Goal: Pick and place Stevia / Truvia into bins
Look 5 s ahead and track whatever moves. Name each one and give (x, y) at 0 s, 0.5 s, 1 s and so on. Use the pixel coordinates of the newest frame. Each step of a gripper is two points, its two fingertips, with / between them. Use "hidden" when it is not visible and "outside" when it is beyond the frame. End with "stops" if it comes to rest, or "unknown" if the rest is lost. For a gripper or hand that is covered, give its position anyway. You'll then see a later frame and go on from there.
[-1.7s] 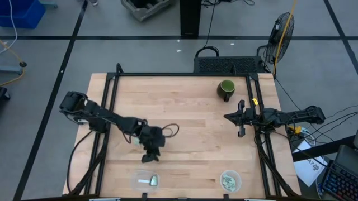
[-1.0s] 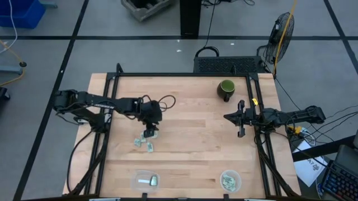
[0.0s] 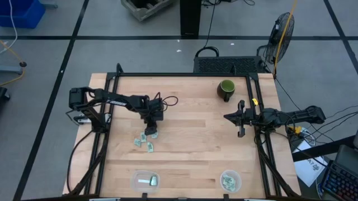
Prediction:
green sweetener packet: (154, 134) (154, 137) (154, 140) (151, 150) (146, 170) (144, 181) (145, 180) stops
robot's left gripper: (156, 128)/(155, 133) (155, 132)/(155, 136) (155, 134)/(155, 134) (153, 143)/(153, 144) (146, 166)/(146, 166) (145, 180)/(145, 180) (148, 177)/(147, 178) (155, 167)/(154, 169) (151, 142)/(151, 144) stops

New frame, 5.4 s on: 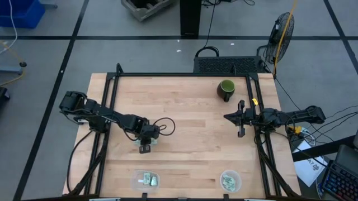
green sweetener packet: (147, 178) (147, 178) (147, 178) (147, 178) (147, 178) (147, 178) (147, 178) (146, 180) (145, 169) (144, 165) (144, 165)
green sweetener packet: (153, 142) hidden hidden hidden hidden hidden (148, 178) (150, 179) (151, 167) (150, 163) (150, 162)
green sweetener packet: (154, 180) (154, 180) (154, 180) (154, 180) (154, 180) (154, 180) (154, 180) (154, 181) (154, 169) (154, 165) (154, 165)
clear rectangular plastic bin: (145, 181) (145, 181) (145, 181) (145, 181) (145, 181) (145, 181) (145, 181) (145, 181) (146, 169) (147, 166) (147, 166)
robot's left gripper: (150, 139)/(150, 142) (149, 136)/(150, 139) (151, 138)/(151, 141) (151, 140)/(151, 140) (148, 153)/(148, 153) (141, 176)/(141, 176) (144, 183)/(144, 183) (147, 179)/(145, 183) (149, 161)/(147, 166) (143, 137)/(143, 142) (138, 137)/(138, 141)

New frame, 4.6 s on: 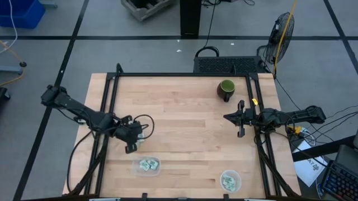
robot's left gripper: (139, 134)/(140, 139) (139, 138)/(140, 142) (139, 140)/(140, 144) (137, 140)/(138, 144) (139, 142)/(139, 142) (140, 145)/(140, 145) (126, 138)/(128, 144) (125, 138)/(128, 146) (129, 139)/(131, 145) (131, 139)/(133, 144) (135, 141)/(135, 141)

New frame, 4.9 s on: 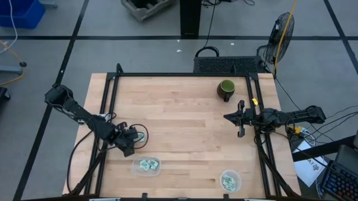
green sweetener packet: (138, 139) (143, 146) (147, 151) (148, 152) (148, 152) hidden hidden (145, 146) (144, 163) (146, 165) (147, 165)
robot's left gripper: (134, 140)/(134, 140) (146, 148)/(146, 149) (147, 145)/(147, 148) (149, 140)/(149, 147) (151, 148)/(150, 154) (151, 150)/(150, 155) (150, 150)/(150, 150) (150, 145)/(150, 145) (149, 163)/(149, 163) (151, 161)/(150, 164) (148, 147)/(148, 153)

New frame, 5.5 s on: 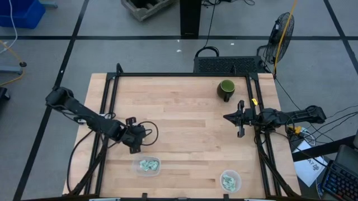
green sweetener packet: hidden hidden hidden hidden (146, 138) (149, 144) (152, 154) (148, 162) (148, 168) (152, 169) (152, 169)
robot's left gripper: (142, 132)/(143, 138) (140, 132)/(141, 137) (141, 132)/(142, 137) (143, 132)/(144, 136) (146, 134)/(146, 134) (151, 138)/(151, 139) (153, 154)/(153, 155) (147, 164)/(146, 165) (148, 167)/(148, 168) (152, 163)/(151, 166) (154, 154)/(152, 159)

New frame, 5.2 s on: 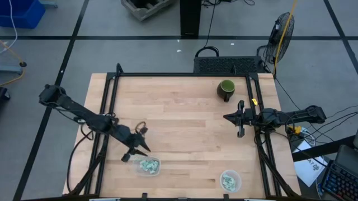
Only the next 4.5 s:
robot's left gripper: (151, 153)/(148, 157) (144, 138)/(142, 142) (140, 123)/(138, 128) (139, 119)/(139, 124) (140, 116)/(139, 121) stops

